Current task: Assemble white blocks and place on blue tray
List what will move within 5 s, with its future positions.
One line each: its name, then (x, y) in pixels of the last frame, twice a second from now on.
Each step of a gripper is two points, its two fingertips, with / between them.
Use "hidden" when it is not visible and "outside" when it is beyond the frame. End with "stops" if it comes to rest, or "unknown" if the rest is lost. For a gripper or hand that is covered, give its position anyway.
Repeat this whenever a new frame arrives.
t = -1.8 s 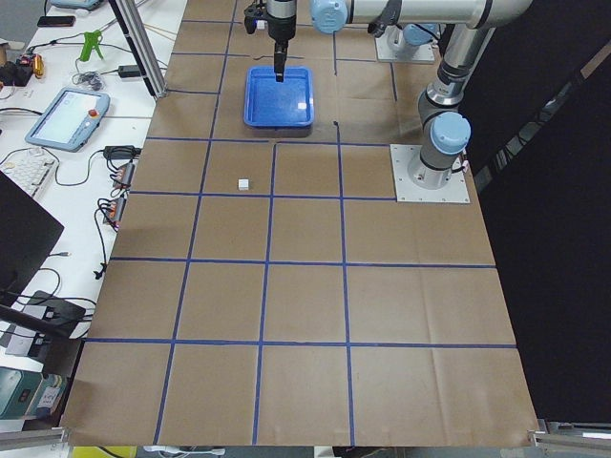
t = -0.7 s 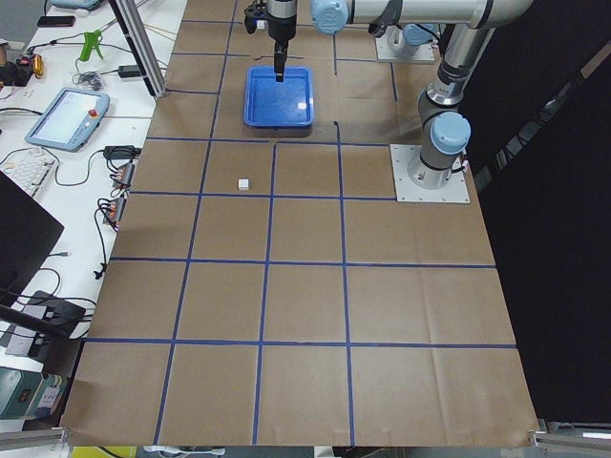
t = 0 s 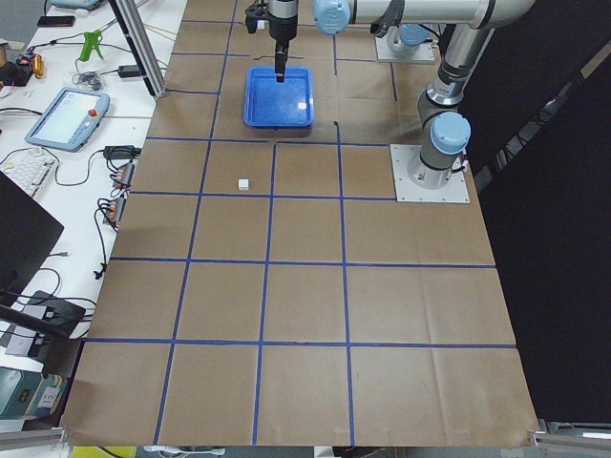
small white block: (243, 184) (243, 184) (243, 184) (243, 184) (243, 184) (243, 184) (243, 184) (244, 176) (245, 147) (255, 122) (270, 98)
robot's left gripper: (280, 82)/(283, 65) (272, 94)/(273, 76) (257, 117)/(259, 97) (252, 150)/(252, 131) (248, 186)/(247, 168) (242, 190)/(242, 171) (244, 191)/(245, 176) (247, 188)/(247, 181) (243, 159)/(245, 152) (257, 117)/(260, 111) (272, 97)/(276, 92)
robot's right gripper: outside outside outside outside outside (268, 13)/(250, 10) (270, 24)/(252, 22) (271, 24)/(253, 22) (273, 24)/(255, 23) (272, 25)/(256, 24) (269, 26)/(259, 26)

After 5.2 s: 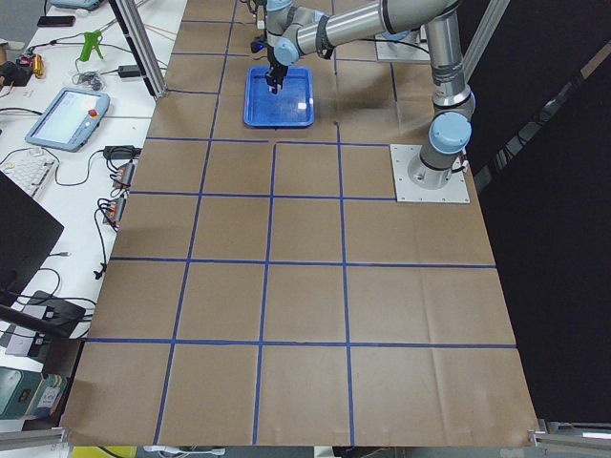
small white block: (277, 89) (280, 92) (283, 94) (285, 97) stops
small white block: (261, 25) (263, 18) (266, 12) (267, 8) hidden hidden hidden hidden hidden (280, 69) (281, 79)
robot's left gripper: (276, 94)/(280, 90) (278, 93)/(286, 91) (279, 96)/(288, 97) (282, 102)/(290, 102) (282, 104)/(293, 104) (277, 100)/(294, 100) (267, 85)/(287, 85) (265, 67)/(289, 62) (264, 61)/(282, 50) (275, 64)/(286, 49) (282, 65)/(285, 48)
robot's right gripper: (268, 26)/(259, 26) (265, 21)/(257, 20) (267, 9)/(259, 9) (279, 11)/(271, 10) (294, 16)/(286, 15) (296, 22)/(289, 21) (295, 24)/(288, 23) (291, 34)/(283, 33) (288, 52)/(280, 51) (286, 73)/(278, 72) (283, 85)/(275, 83)

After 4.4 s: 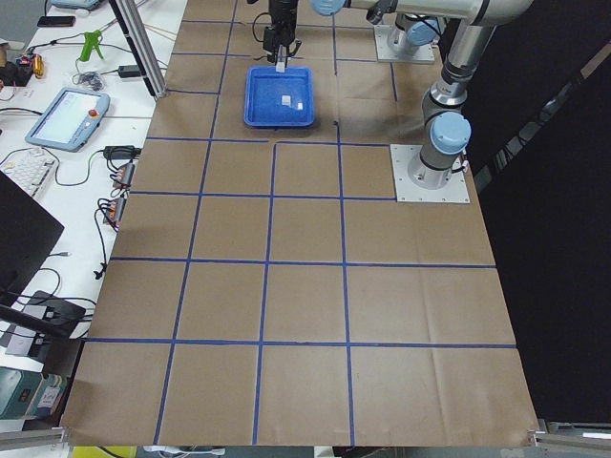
small white block: (280, 67) (281, 77) (281, 86) (283, 91) (285, 92) stops
robot's left gripper: (272, 63)/(285, 49) (281, 65)/(285, 49) (285, 66)/(287, 49) (283, 69)/(285, 51) stops
robot's right gripper: (287, 69)/(278, 67) (283, 82)/(275, 81) (286, 90)/(278, 89) (289, 93)/(281, 92) (291, 95)/(283, 94) stops

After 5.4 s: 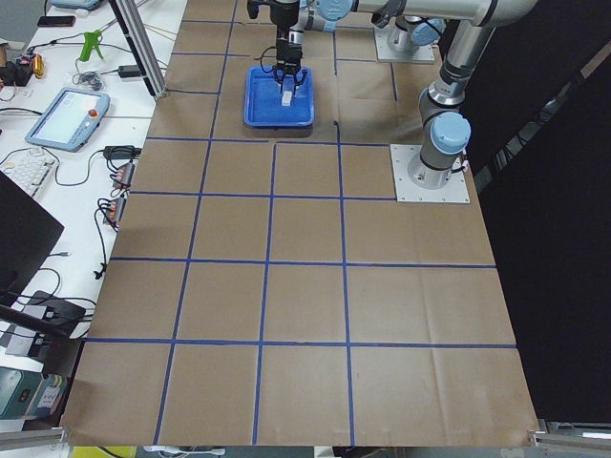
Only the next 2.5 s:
robot's right gripper: (295, 97)/(284, 95) (297, 92)/(276, 89) (291, 78)/(270, 73) (292, 52)/(273, 47) (290, 34)/(278, 25) (291, 12)/(285, 1)

